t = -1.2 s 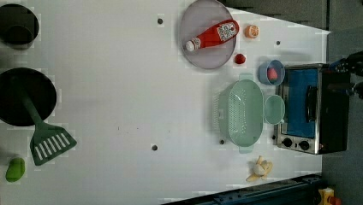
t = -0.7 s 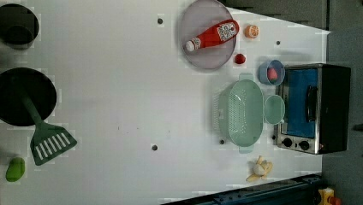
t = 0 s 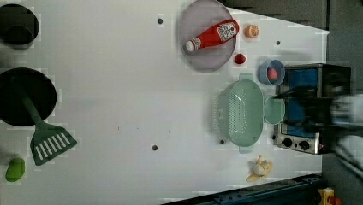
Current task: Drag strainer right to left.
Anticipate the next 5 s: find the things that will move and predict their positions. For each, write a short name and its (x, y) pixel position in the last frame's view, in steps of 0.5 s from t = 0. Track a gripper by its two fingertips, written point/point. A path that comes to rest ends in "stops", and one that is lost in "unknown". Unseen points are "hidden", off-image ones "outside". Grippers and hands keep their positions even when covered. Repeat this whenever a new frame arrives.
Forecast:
green plastic strainer: (240, 113) (240, 113) (238, 112) (233, 111) (226, 112) (220, 112) (209, 113) (195, 115) (184, 116) (170, 114) (155, 112)
black robot gripper: (273, 97)/(283, 122) (231, 105)/(237, 127) (228, 93)/(227, 118) (219, 96)/(221, 120) (208, 100)/(212, 123) (204, 100)/(209, 124) (197, 100)/(199, 125) (181, 101)/(183, 128) (170, 102)/(172, 128) (153, 101)/(156, 129) (135, 101)/(139, 130)

